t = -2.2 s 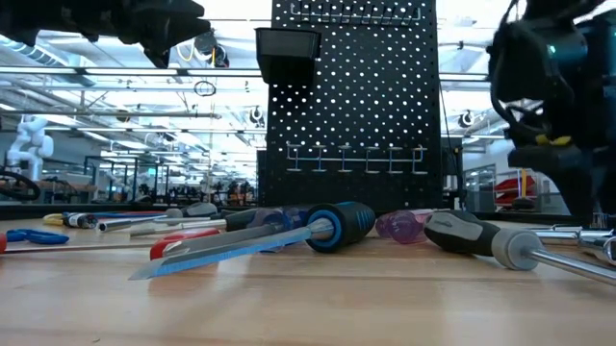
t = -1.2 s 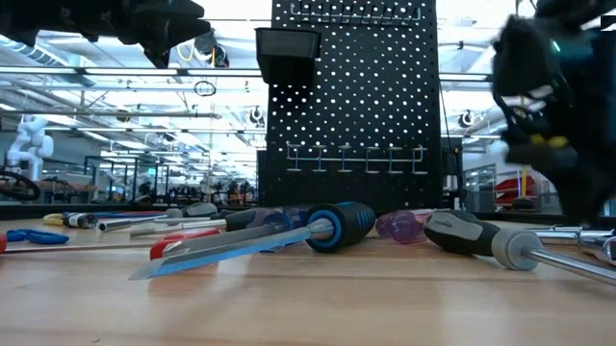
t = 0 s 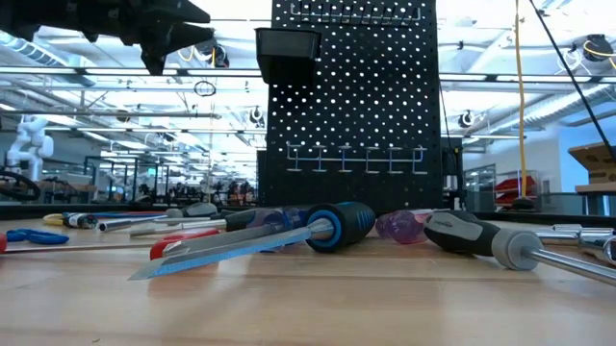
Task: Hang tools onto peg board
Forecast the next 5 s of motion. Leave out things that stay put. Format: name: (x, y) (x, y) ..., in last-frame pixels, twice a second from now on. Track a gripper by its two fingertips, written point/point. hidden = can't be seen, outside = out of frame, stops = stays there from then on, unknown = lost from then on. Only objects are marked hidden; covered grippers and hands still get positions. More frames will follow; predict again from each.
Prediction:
robot's left gripper: (212, 32)/(210, 18) (197, 72)/(196, 63) (199, 67)/(197, 57) (198, 66)/(196, 56) (190, 58)/(182, 44) (198, 59)/(191, 44) stops
robot's right gripper: outside outside (290, 19)/(301, 27) outside/(315, 1) outside/(416, 23) (582, 117)/(587, 119) outside outside outside outside outside

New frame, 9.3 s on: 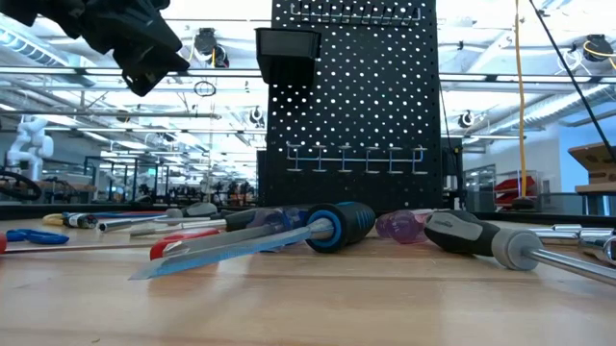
robot's left gripper: (187, 65)/(179, 47) (186, 66)/(177, 50) (187, 66)/(176, 51) (206, 29)/(196, 13) (233, 15)/outside (235, 35)/(228, 23) (231, 46)/(224, 35) (225, 56)/(217, 45) (225, 57)/(216, 46) (210, 47)/(201, 32) (196, 35)/(190, 22)
robot's right gripper: outside outside outside outside outside (288, 17)/(292, 19) (291, 27)/(304, 31) outside outside (528, 37)/(500, 67) outside

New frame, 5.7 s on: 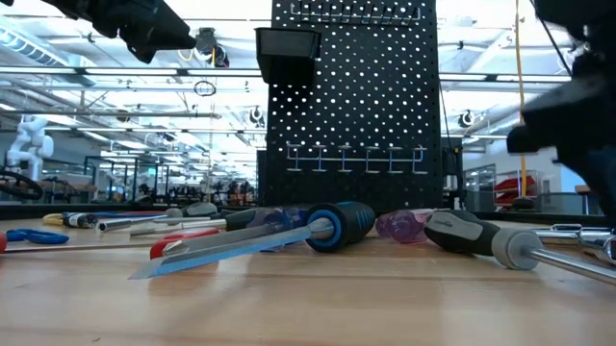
silver wrench: (583, 239) (581, 210) (579, 180) (449, 100) (320, 20) (288, 15) (284, 23) hidden hidden hidden hidden
robot's left gripper: (195, 42)/(188, 32) (195, 42)/(188, 32) (195, 41)/(189, 30) (197, 37)/(190, 26) (199, 30)/(192, 18) (199, 29)/(191, 17) (198, 30)/(191, 18) (198, 30)/(191, 18) (197, 32)/(190, 21) (195, 39)/(187, 28) (195, 38)/(188, 27)
robot's right gripper: outside outside (562, 184)/(555, 183) outside outside (281, 10)/(286, 11) (280, 10)/(287, 12) (280, 14)/(293, 16) (281, 5)/(294, 8) (402, 50)/(404, 56) (509, 152)/(511, 151)

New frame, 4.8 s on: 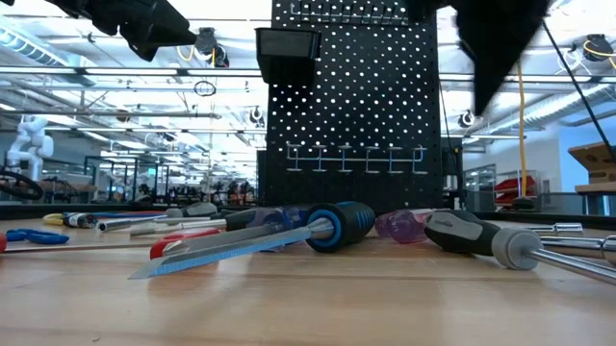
small chrome socket extension: (549, 229) (549, 229) (549, 229) hidden hidden hidden (298, 11) hidden hidden hidden hidden
robot's left gripper: (195, 38)/(188, 27) (195, 38)/(188, 27) (195, 38)/(188, 27) (195, 38)/(188, 27) (196, 37)/(189, 26) outside outside outside outside outside outside
robot's right gripper: (486, 124)/(485, 122) (518, 205)/(523, 205) (542, 254)/(544, 250) (524, 219)/(524, 219) (372, 43)/(374, 45) outside (296, 14)/(298, 15) (292, 14)/(300, 18) outside (340, 15)/(350, 39) (503, 139)/(516, 150)

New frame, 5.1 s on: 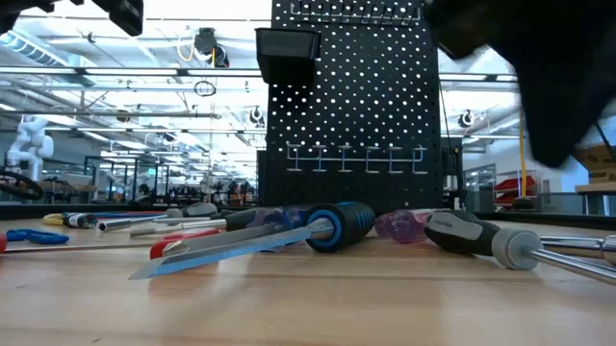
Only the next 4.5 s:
large chrome socket extension: (583, 246) (584, 246) (585, 247) (531, 197) (448, 135) (359, 70) (288, 18) hidden hidden hidden
robot's left gripper: outside outside outside outside outside outside outside outside outside (150, 8)/outside
robot's right gripper: (555, 169)/(570, 175) (574, 221)/(589, 219) (593, 269)/(609, 261) (549, 229)/(551, 228) outside outside (273, 19)/(281, 21) (275, 23)/(283, 27) (408, 76)/(407, 80) (492, 198)/(478, 194)

